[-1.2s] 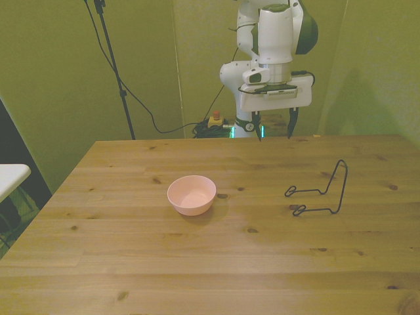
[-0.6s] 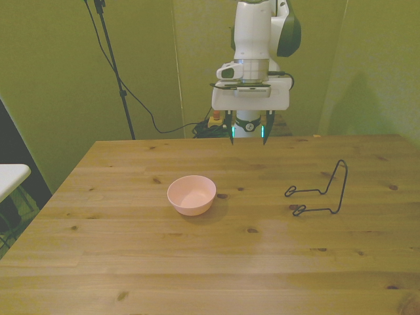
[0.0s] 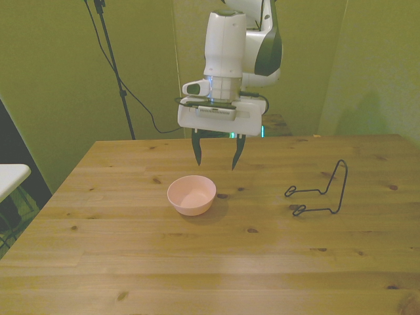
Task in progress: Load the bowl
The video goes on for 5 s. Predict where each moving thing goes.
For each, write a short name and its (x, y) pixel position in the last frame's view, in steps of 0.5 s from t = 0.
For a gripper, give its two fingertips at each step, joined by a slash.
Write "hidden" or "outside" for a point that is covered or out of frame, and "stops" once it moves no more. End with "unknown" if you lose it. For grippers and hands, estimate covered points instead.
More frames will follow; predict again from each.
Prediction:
pink bowl: (192, 195) (192, 195) (192, 195) (191, 195) (193, 194) (197, 192) (276, 164) (298, 162) (312, 166) (318, 176) (318, 181)
robot gripper: (199, 166)/(232, 170) (195, 187)/(227, 192) (194, 197)/(221, 203) (199, 201)/(216, 205) (206, 197)/(216, 202) (213, 188)/(219, 196) (297, 156)/(303, 161) (316, 150)/(322, 152) (325, 151)/(332, 151) (328, 159)/(335, 159) (327, 164)/(334, 163)

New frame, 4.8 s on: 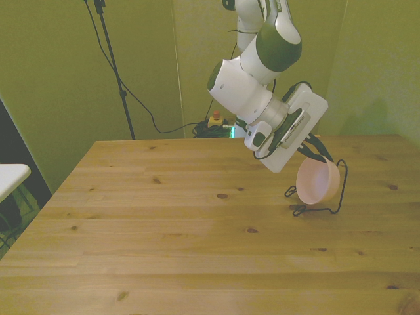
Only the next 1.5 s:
robot gripper: (327, 163)/(334, 162) (327, 165)/(335, 165) (322, 167)/(333, 159) (316, 169)/(330, 153)

